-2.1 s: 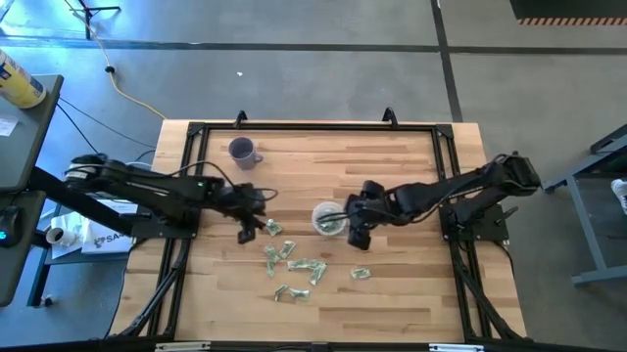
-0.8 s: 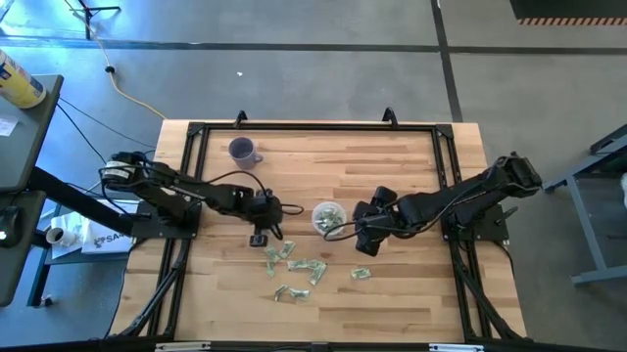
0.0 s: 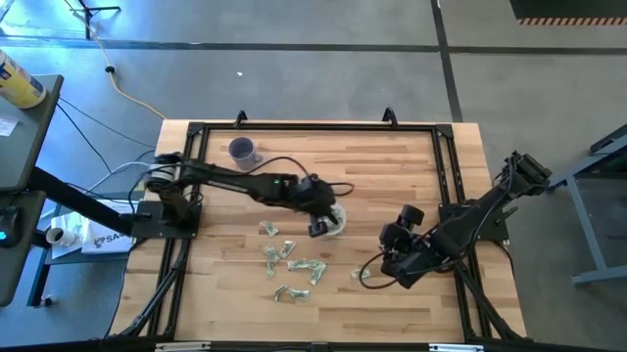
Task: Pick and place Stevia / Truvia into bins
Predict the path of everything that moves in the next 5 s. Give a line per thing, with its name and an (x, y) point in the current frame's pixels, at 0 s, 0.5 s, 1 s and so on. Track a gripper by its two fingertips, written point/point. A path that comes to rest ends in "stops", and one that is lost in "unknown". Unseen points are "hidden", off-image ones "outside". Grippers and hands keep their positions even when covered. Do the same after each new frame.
green and white sweetener packet: (269, 228) (269, 228) (269, 228) (269, 228) (269, 228) hidden hidden (330, 217) stops
robot's left gripper: (331, 210)/(331, 212) (286, 217)/(287, 230) (269, 224)/(267, 234) (270, 218)/(266, 228) (269, 220)/(269, 224) (307, 213)/(307, 213) (328, 210)/(328, 213) (283, 216)/(285, 228) (286, 238)/(291, 248) (280, 240)/(287, 251) (289, 223)/(289, 223)
robot's right gripper: (380, 245)/(387, 225) (383, 240)/(389, 220) (373, 232)/(379, 213) (365, 227)/(374, 209) (365, 227)/(374, 209) (377, 238)/(384, 219) (380, 242)/(388, 222) (382, 240)/(388, 220) (376, 245)/(380, 226) (373, 242)/(379, 223) (369, 233)/(377, 215)

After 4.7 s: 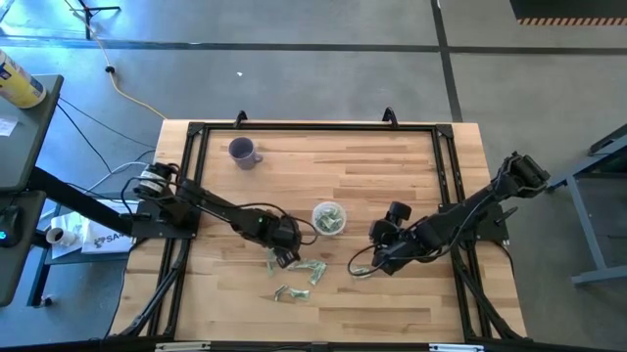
robot's left gripper: (283, 236)/(287, 244) (297, 210)/(297, 210) (325, 205)/(325, 205) (330, 211)/(333, 216) (285, 237)/(289, 248) (271, 245)/(268, 257) (273, 243)/(268, 253) (275, 247)/(272, 252) (279, 237)/(279, 237) (279, 228)/(285, 235) (272, 246)/(285, 255)
robot's right gripper: (372, 240)/(378, 222) (366, 224)/(377, 207) (369, 206)/(381, 190) (371, 214)/(382, 197) (374, 223)/(381, 205) (363, 239)/(365, 219) (360, 235)/(364, 216) (359, 229)/(364, 210) (363, 228)/(368, 209) (368, 226)/(374, 207) (370, 224)/(375, 205)

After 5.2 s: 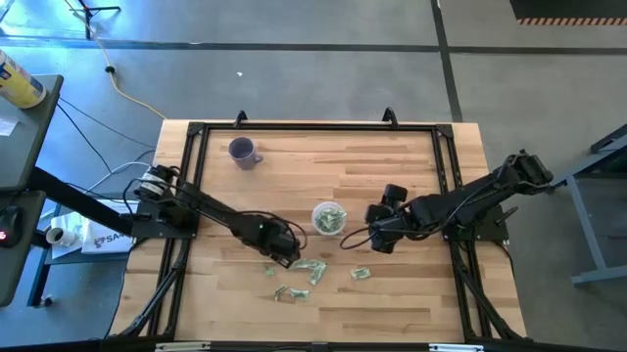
green and white sweetener packet: (361, 273) (361, 273) (361, 273) (361, 273) (361, 273) (361, 273) (361, 273) (361, 272) (348, 240) (331, 221) (326, 220)
robot's left gripper: (272, 244)/(279, 249) (309, 206)/(309, 206) (338, 210)/(338, 210) (325, 213)/(329, 222) (323, 208)/(327, 218) (287, 214)/(293, 224) (269, 221)/(276, 229) (256, 216)/(263, 224) (252, 225)/(259, 231) (259, 242)/(263, 248) (259, 253)/(260, 263)
robot's right gripper: (372, 225)/(377, 206) (378, 218)/(385, 200) (394, 215)/(405, 198) (393, 215)/(404, 198) (388, 229)/(394, 210) (368, 274)/(365, 254) (365, 281)/(361, 263) (361, 273)/(360, 267) (357, 236)/(357, 236) (325, 221)/(325, 218) (338, 227)/(338, 211)

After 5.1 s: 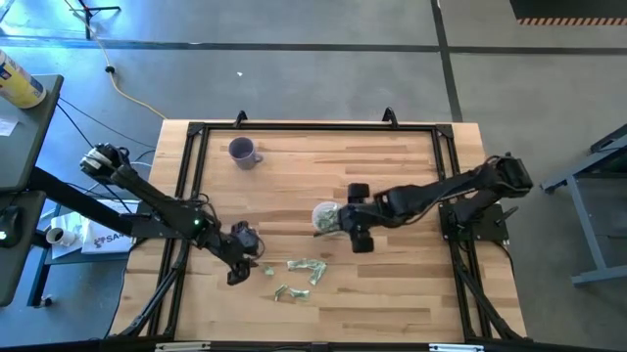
green and white sweetener packet: (269, 271) (269, 271) (271, 268) hidden hidden hidden (330, 221) stops
robot's left gripper: (259, 256)/(259, 266) (266, 261)/(263, 276) (270, 260)/(268, 268) (284, 252)/(284, 253) (321, 210)/(321, 211) (331, 217)/(331, 221) (312, 214)/(312, 224) (299, 261)/(299, 272) (298, 257)/(298, 267) (305, 235)/(305, 236) (328, 213)/(328, 215)
robot's right gripper: (345, 230)/(344, 211) (359, 243)/(358, 222) (365, 248)/(366, 226) (376, 258)/(380, 236) (376, 260)/(384, 239) (375, 259)/(384, 238) (374, 255)/(380, 234) (371, 264)/(373, 243) (371, 265)/(373, 243) (369, 260)/(372, 239) (366, 258)/(373, 237)

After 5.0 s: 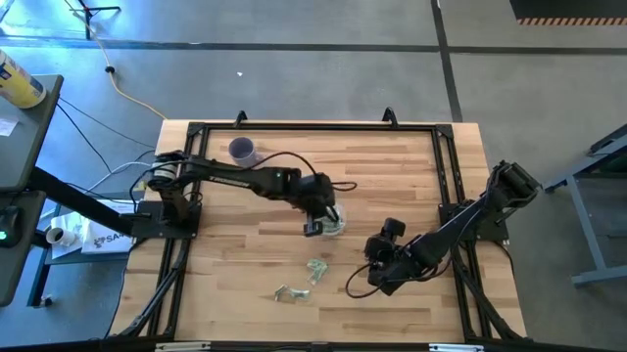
green and white sweetener packet: (281, 291) (281, 291) hidden hidden hidden hidden hidden hidden (330, 218) stops
robot's left gripper: (328, 213)/(328, 215) (296, 236)/(297, 248) (279, 285)/(283, 296) (275, 281)/(281, 291) (296, 241)/(296, 242) (330, 213)/(330, 213) (330, 217)/(331, 221) (317, 225)/(318, 238) (300, 281)/(296, 295) (305, 287)/(303, 301) (300, 289)/(297, 303)
robot's right gripper: (366, 258)/(373, 237) (358, 274)/(354, 252) (355, 271)/(352, 249) (358, 270)/(355, 248) (366, 254)/(369, 233) (371, 246)/(379, 226) (371, 248)/(379, 228) (373, 252)/(380, 231) (374, 257)/(378, 235) stops

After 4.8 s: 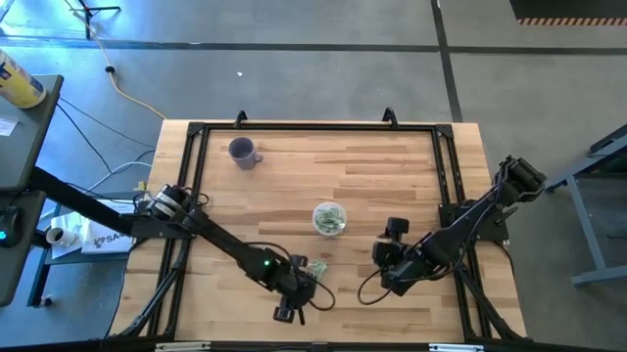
green and white sweetener packet: (317, 274) (318, 271) (318, 270) (317, 269) (316, 268) (316, 268) (316, 268) hidden hidden (330, 225) (331, 225)
robot's left gripper: (305, 290)/(301, 304) (301, 284)/(300, 292) (302, 254)/(302, 254) (328, 211)/(328, 212) (326, 214)/(327, 219) (309, 252)/(308, 268) (314, 259)/(315, 273) (311, 261)/(311, 264) (315, 224)/(315, 224) (326, 214)/(326, 215) (326, 207)/(326, 211)
robot's right gripper: (375, 259)/(378, 237) (375, 258)/(378, 236) (376, 250)/(380, 229) (371, 242)/(378, 221) (370, 240)/(377, 220) (366, 246)/(369, 224) (367, 254)/(370, 232) (367, 248)/(371, 226) (360, 230)/(365, 210) (355, 234)/(362, 213) (350, 244)/(353, 222)

